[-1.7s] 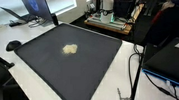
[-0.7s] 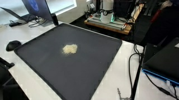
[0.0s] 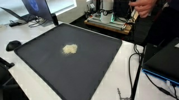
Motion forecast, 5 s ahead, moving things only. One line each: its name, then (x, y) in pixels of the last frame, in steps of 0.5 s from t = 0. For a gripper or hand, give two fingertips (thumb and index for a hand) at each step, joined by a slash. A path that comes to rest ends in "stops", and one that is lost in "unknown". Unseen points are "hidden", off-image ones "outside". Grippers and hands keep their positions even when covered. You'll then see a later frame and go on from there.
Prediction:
thin wooden stick: (131, 7) (123, 1) hidden hidden hidden (66, 11) (65, 11) (66, 17) (68, 36) (69, 44) (70, 50)
white VR controller: hidden hidden hidden hidden (146, 2) (152, 4) hidden hidden hidden hidden hidden
human hand on the right: (129, 4)/(131, 5) (126, 1)/(128, 2) (136, 2)/(136, 5) (147, 4)/(146, 8) (156, 5)/(154, 10) (157, 5)/(155, 10) (156, 5)/(154, 10) (155, 4)/(153, 9) (160, 4)/(158, 9) (161, 4)/(159, 9) (162, 4)/(160, 9)
human hand on the left: outside outside outside outside (147, 1)/(141, 2) (153, 3)/(146, 4) outside outside outside outside outside
gripper: outside outside outside outside outside outside (64, 4)/(66, 5) (64, 9)/(66, 10) (67, 32)/(69, 33) (70, 42)/(71, 43) (71, 46)/(72, 47)

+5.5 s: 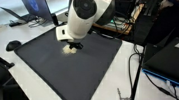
thin wooden stick: (70, 50) (68, 46) (63, 41) (61, 38) (60, 37) (59, 37) (59, 37) (57, 40) (59, 43) stops
human hand on the right: (162, 4)/(160, 9) (160, 4)/(158, 9) (159, 4)/(157, 10) (158, 4)/(156, 10) (158, 4)/(156, 10) (158, 4)/(156, 10) (158, 4)/(156, 9) (160, 4)/(158, 9) (161, 3)/(159, 8) stops
gripper: (71, 46)/(72, 47) (67, 44)/(68, 44) (62, 38)/(63, 39) (57, 33)/(59, 33) (56, 34)/(57, 34) (58, 34)/(59, 34) (55, 33)/(56, 33) (55, 36)/(55, 36) (57, 40)/(57, 39) (57, 40)/(57, 39) (59, 40)/(59, 39)

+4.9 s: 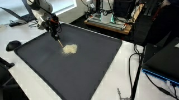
thin wooden stick: (60, 43) (62, 42) (64, 41) (65, 39) (65, 37) (68, 36) (72, 37) (73, 37) (74, 36) (75, 34) (74, 34)
gripper: (59, 40)/(59, 39) (61, 40)/(61, 39) (63, 37)/(63, 37) (64, 35)/(65, 35) (64, 33)/(65, 33) (67, 32)/(68, 32) (71, 33)/(72, 34) (74, 33)/(75, 33) (74, 31)/(76, 31) (74, 29)/(76, 30) (74, 28)/(75, 28)

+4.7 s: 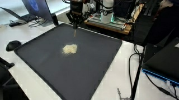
thin wooden stick: (75, 33) (73, 35) (72, 36) (73, 38) (72, 41) (71, 44) (70, 46) stops
gripper: (74, 28)/(76, 28) (72, 30)/(73, 30) (71, 31)/(73, 31) (72, 33)/(73, 34) (71, 37)/(73, 37) (70, 40)/(72, 40) (70, 42)/(71, 43) (70, 44)/(72, 45) stops

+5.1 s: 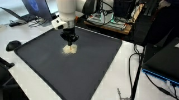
thin wooden stick: (70, 47) (70, 46) (70, 44) (72, 43) (72, 46) (74, 49) (73, 50) (71, 49) (69, 48) (66, 43) (64, 40)
human hand on the right: (160, 4)/(158, 9) (160, 4)/(158, 9) (161, 4)/(159, 9) (164, 4)/(162, 10) (169, 5)/(166, 11) outside outside outside (161, 4)/(158, 10) (158, 4)/(156, 10) (157, 4)/(155, 10)
gripper: (69, 44)/(71, 44) (68, 42)/(70, 42) (70, 39)/(72, 40) (72, 39)/(74, 40) (74, 42)/(76, 43) (76, 48)/(77, 49) (76, 51)/(77, 52) (75, 51)/(76, 52) (69, 47)/(71, 47) (65, 39)/(66, 40) (61, 35)/(62, 35)

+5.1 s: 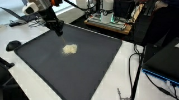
thin wooden stick: (63, 39) (63, 39) (63, 39) (61, 38) (59, 42) (59, 43) (57, 42) (61, 39) (65, 36) (67, 34) (68, 33)
human hand on the right: (156, 4)/(154, 10) (157, 4)/(155, 10) (157, 4)/(155, 10) (158, 4)/(156, 9) (159, 4)/(157, 9) (160, 4)/(158, 9) (162, 3)/(160, 8) stops
gripper: (60, 34)/(61, 34) (59, 34)/(61, 34) (60, 34)/(61, 34) (57, 34)/(58, 34) (57, 38)/(57, 38) (56, 40)/(57, 40) (55, 39)/(56, 39) (59, 35)/(59, 35) (64, 32)/(65, 32) (67, 30)/(67, 30) (68, 29)/(69, 29)

